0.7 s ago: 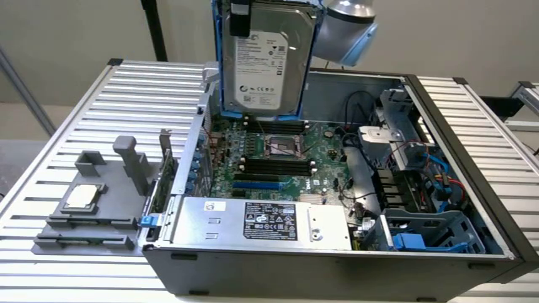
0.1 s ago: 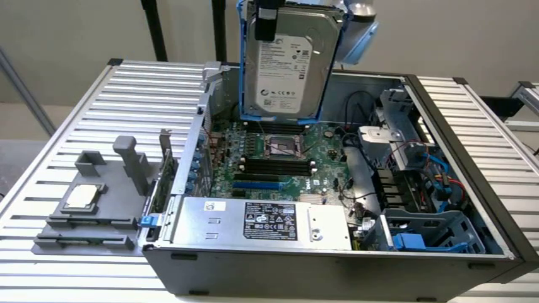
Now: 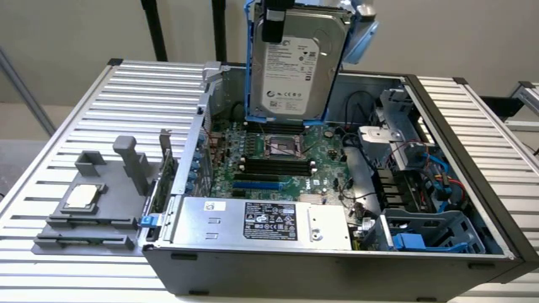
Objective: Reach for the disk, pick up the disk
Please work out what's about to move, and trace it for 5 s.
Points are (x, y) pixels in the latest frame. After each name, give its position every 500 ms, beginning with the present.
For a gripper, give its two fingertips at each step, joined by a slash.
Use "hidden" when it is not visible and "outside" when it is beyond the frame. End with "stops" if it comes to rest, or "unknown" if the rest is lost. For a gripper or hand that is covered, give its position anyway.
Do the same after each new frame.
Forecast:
hard disk in blue caddy: (296, 64) (309, 68) (321, 72) (333, 77) (345, 81) (357, 86) (371, 91) (386, 96) (401, 101) (416, 107) (431, 113)
gripper: (269, 28)/(270, 38) (283, 32)/(284, 42) (294, 36)/(296, 47) (305, 40)/(308, 51) (317, 45)/(321, 56) (330, 49)/(334, 62) (344, 54)/(349, 67) (360, 59)/(365, 72) (377, 64)/(384, 78) (396, 69)/(404, 84) (416, 75)/(425, 91)

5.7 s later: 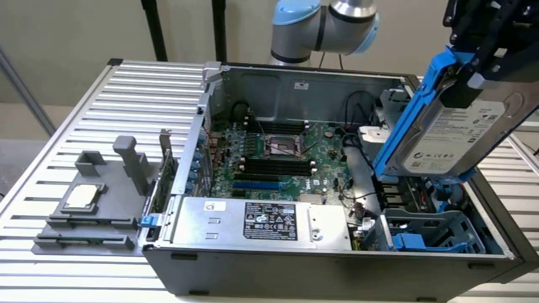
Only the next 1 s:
hard disk in blue caddy: (452, 121) (469, 129) (478, 133)
gripper: (444, 85)/(455, 102) (465, 93)/(478, 111) (487, 102)/(501, 120)

